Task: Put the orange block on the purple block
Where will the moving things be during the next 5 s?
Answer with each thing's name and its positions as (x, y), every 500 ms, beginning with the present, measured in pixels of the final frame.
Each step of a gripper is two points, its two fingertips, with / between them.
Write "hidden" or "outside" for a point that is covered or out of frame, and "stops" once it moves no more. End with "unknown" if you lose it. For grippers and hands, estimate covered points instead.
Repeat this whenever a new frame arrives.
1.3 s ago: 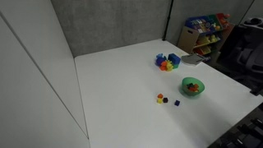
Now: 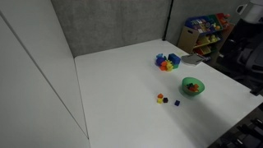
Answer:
orange block: (192, 89) (192, 89) (192, 89) (192, 89) (192, 89) (192, 89) (192, 89) (193, 89) (193, 87) (188, 79) (184, 87)
gripper: (230, 56)/(220, 61) (213, 66)/(203, 71) (209, 73)/(199, 76) (207, 77)/(197, 81) (203, 82)/(194, 85) (200, 84)/(191, 88) (198, 86)/(189, 89) (195, 87)/(191, 89) (194, 85)/(190, 86) (189, 78)/(186, 79) (179, 82)/(177, 84)

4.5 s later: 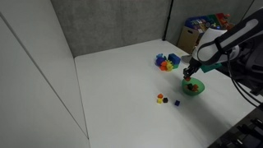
orange block: (188, 79) (184, 88) (180, 97) (182, 100) (181, 101) (179, 100) stops
gripper: (188, 77)/(185, 79) (179, 83)/(176, 85) (179, 94)/(176, 96) (181, 98)/(179, 100) (180, 99)/(178, 101) (178, 97)/(175, 99) (178, 97)/(175, 100) (180, 87)/(172, 92) (195, 76)/(186, 81) (217, 65)/(208, 69) (242, 49)/(233, 55)

